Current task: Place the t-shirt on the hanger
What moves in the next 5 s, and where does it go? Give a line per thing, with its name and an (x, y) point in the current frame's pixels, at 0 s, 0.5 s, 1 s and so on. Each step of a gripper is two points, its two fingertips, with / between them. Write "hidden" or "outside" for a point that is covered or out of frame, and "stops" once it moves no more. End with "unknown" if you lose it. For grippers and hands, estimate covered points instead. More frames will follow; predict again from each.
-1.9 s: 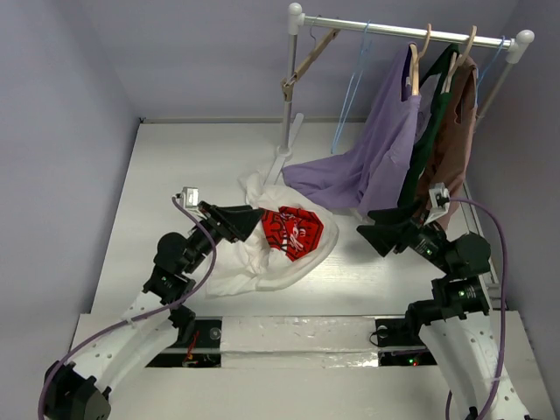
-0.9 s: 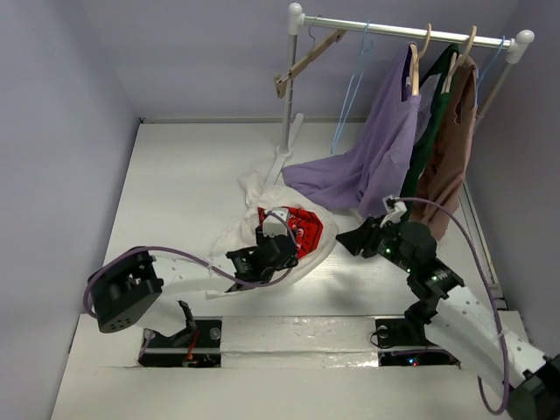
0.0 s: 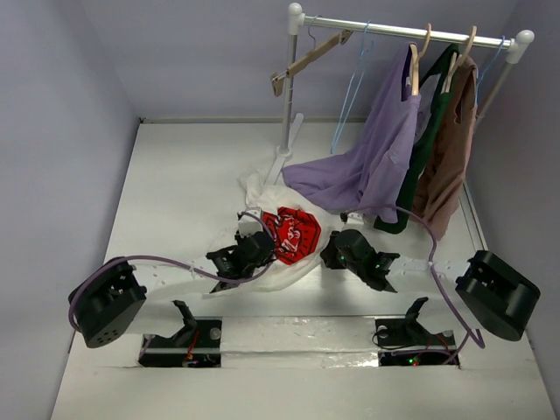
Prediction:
white t-shirt with red print: (271, 241) (261, 251) (249, 266) (251, 266) (251, 266) (251, 264) (247, 259) (242, 257) (237, 256) stops
robot's left gripper: (260, 247)/(269, 247) (243, 210)/(244, 210) (228, 221)/(247, 216) (210, 234)/(229, 223) (218, 241)/(234, 230) (219, 228)/(221, 226) (229, 180)/(231, 179) (207, 171)/(209, 170) (184, 196)/(203, 180) (263, 240)/(266, 240) (300, 260)/(307, 266)
robot's right gripper: (321, 253)/(321, 253) (280, 303)/(280, 303) (277, 271)/(284, 266) (253, 203)/(270, 197) (255, 202)/(263, 198) (282, 212)/(282, 212) (312, 270)/(312, 270) (280, 258)/(280, 258) (246, 174)/(262, 167) (299, 225)/(299, 225) (328, 245)/(328, 245)

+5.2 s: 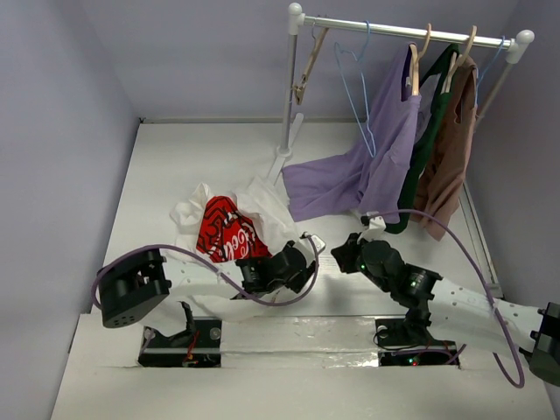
white t-shirt with red print: (235, 252) (235, 251) (235, 250) (236, 244) (236, 244) (237, 244) (237, 243) (238, 242) stops
robot's left gripper: (296, 265)/(307, 275) (298, 268)/(308, 278) (302, 254)/(304, 255) (295, 211)/(297, 211) (298, 214)/(300, 214) (296, 214)/(299, 215) (284, 225)/(295, 228) (287, 234)/(294, 236) (276, 215)/(278, 215) (282, 224)/(284, 224) (287, 213)/(289, 213)
robot's right gripper: (331, 250)/(331, 250) (331, 252)/(331, 252) (323, 258)/(331, 256) (302, 254)/(315, 250) (287, 242)/(301, 237) (295, 229)/(295, 229) (306, 227)/(306, 227) (307, 225)/(307, 225) (306, 205)/(306, 205) (317, 209)/(317, 209) (319, 217)/(335, 210)

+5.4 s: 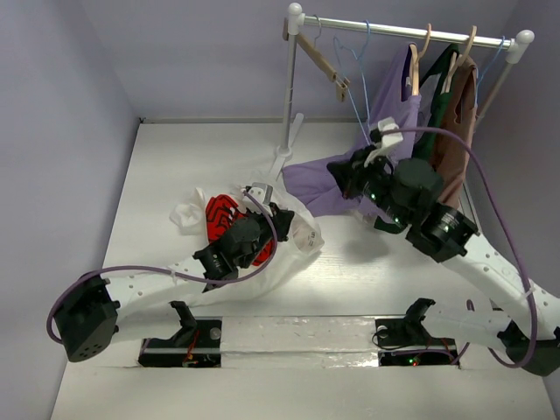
light blue wire hanger: (358, 83) (359, 83) (358, 83) (358, 83) (367, 77) (370, 91) (339, 198) (348, 233) (341, 246) (323, 239) (299, 216)
robot's left gripper: (291, 211)/(293, 211) (289, 209)/(291, 210) (291, 212)/(293, 213) (293, 215)/(295, 216) (294, 216)/(296, 217) (295, 216)/(297, 217) (290, 210)/(292, 210) (281, 189)/(283, 189) (283, 185)/(285, 185) (285, 193)/(287, 194) (294, 203)/(296, 203)
robot's right gripper: (329, 163)/(329, 163) (373, 83)/(382, 83) (355, 86)/(364, 84) (355, 89)/(357, 88) (361, 86)/(361, 86) (366, 97)/(366, 97) (343, 201)/(343, 201) (351, 240)/(351, 240) (343, 253)/(343, 253) (322, 241)/(322, 241) (286, 231)/(286, 231)

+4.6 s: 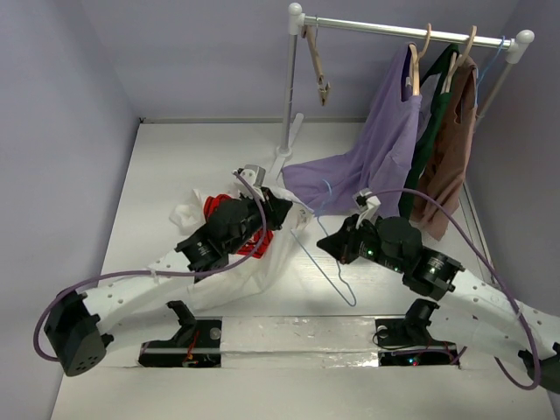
white t-shirt with red print: (242, 241) (245, 231) (248, 221) (254, 227) (254, 227) (255, 228) (255, 228) (258, 228) stops
light blue wire hanger: (319, 237) (294, 210) (275, 185) (291, 195) (289, 196) (289, 199) (289, 199) (291, 195) (292, 182) (292, 179) (294, 183)
robot's left gripper: (289, 201)/(291, 201) (296, 206)/(298, 207) (284, 202)/(299, 209) (241, 148)/(260, 144) (266, 140)/(277, 138) (258, 150)/(272, 147) (262, 152)/(272, 150) (271, 154)/(273, 153) (291, 169)/(293, 169) (261, 160)/(278, 161) (281, 156)/(300, 154)
robot's right gripper: (316, 242)/(316, 242) (280, 230)/(280, 230) (282, 200)/(282, 200) (292, 209)/(292, 209) (291, 211)/(291, 211) (291, 211)/(291, 211) (291, 211)/(291, 211) (290, 209)/(290, 209) (287, 195)/(287, 195) (295, 189)/(295, 189) (297, 193)/(297, 193)

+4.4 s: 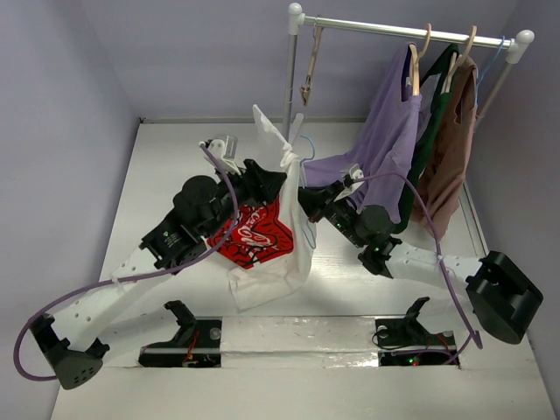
light blue wire hanger: (291, 178) (293, 182) (296, 186) (294, 186) (289, 190) (291, 187) (289, 188) (286, 189) (276, 191) (270, 187) (269, 184)
robot's left gripper: (268, 171)/(284, 173) (276, 157)/(295, 155) (290, 163)/(305, 160) (290, 163)/(291, 162) (281, 169)/(284, 167) (285, 168)/(296, 161) (286, 165)/(293, 159) (287, 164)/(289, 162) (271, 165)/(273, 163) (269, 161)/(270, 160) (269, 161)/(270, 159)
robot's right gripper: (292, 187)/(292, 187) (297, 192)/(297, 192) (295, 195)/(295, 195) (289, 195)/(289, 195) (287, 199)/(287, 199) (287, 199)/(287, 199) (287, 202)/(287, 202) (287, 205)/(287, 205) (298, 201)/(301, 199) (294, 237)/(301, 233) (289, 249)/(289, 249)

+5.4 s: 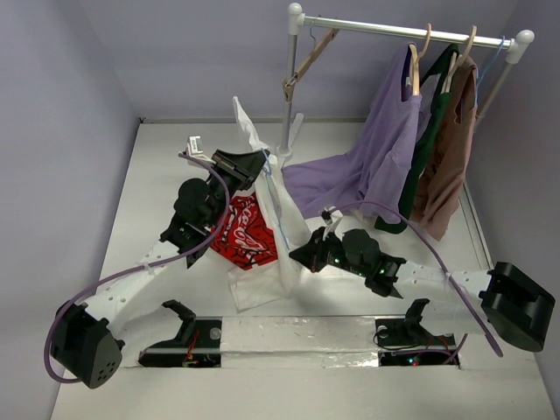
white t-shirt with red print: (253, 220) (254, 221) (254, 223) (255, 226) (255, 226) (255, 227) (255, 228) (258, 234) (259, 241) stops
light blue wire hanger: (266, 178) (265, 179) (263, 181) (261, 187) (258, 190) (257, 191) (261, 193) (264, 200) (267, 210) stops
robot's left gripper: (265, 151)/(266, 150) (256, 132)/(258, 131) (260, 137)/(261, 136) (260, 162)/(261, 161) (261, 168)/(262, 167) (260, 168)/(261, 167) (263, 170)/(264, 169) (268, 178)/(269, 177) (271, 190)/(272, 189) stops
robot's right gripper: (288, 255)/(288, 255) (296, 267)/(296, 267) (304, 264)/(304, 264) (284, 281)/(295, 270) (285, 235)/(297, 227) (277, 237)/(277, 237) (273, 214)/(273, 214) (272, 210)/(272, 210) (273, 215)/(288, 207) (291, 240)/(299, 234) (279, 253)/(292, 243)

